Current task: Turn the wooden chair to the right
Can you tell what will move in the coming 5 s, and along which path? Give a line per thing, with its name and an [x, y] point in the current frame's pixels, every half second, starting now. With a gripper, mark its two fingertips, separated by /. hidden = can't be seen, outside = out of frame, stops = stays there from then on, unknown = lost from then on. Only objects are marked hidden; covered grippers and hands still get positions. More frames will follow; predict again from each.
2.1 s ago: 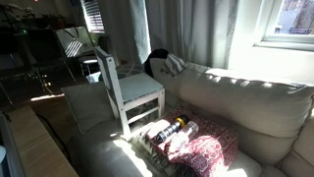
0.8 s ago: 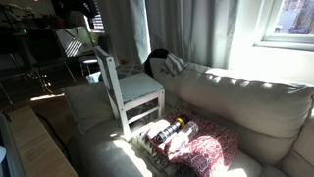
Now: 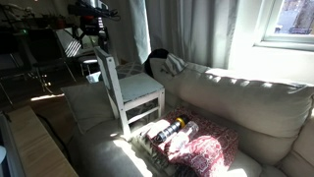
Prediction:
small white wooden chair: [128, 92] [128, 92] [128, 92] [129, 92] [130, 91] [132, 90] [131, 85] [130, 81] [127, 78] [125, 77] [124, 79]
gripper: [103, 49]/[84, 49] [110, 54]/[92, 55] [110, 59]/[95, 61] [106, 59]/[101, 60] [108, 57]/[104, 58] [111, 54]/[107, 55] [113, 49]/[108, 50] [111, 39]/[107, 40] [108, 24]/[104, 25] [109, 33]/[105, 34] [109, 38]/[105, 39]

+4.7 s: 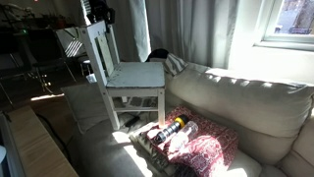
small white wooden chair: [125, 78] [124, 80] [123, 77] [120, 72] [119, 76] [118, 80] [120, 82] [123, 80] [125, 83] [124, 86] [127, 89]
gripper: [109, 33]/[105, 34] [108, 37]/[104, 38] [109, 33]/[106, 34] [105, 25]/[103, 26] [107, 27]/[105, 28] [111, 35]/[110, 36] [118, 37]/[117, 38] [120, 36]/[120, 37] [122, 38]/[121, 39] [121, 43]/[120, 45] [118, 33]/[117, 37]

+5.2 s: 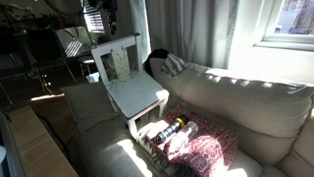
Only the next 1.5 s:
gripper: [115, 31]/[114, 34] [118, 29]/[115, 31] [124, 13]/[118, 16] [118, 15]/[110, 14]

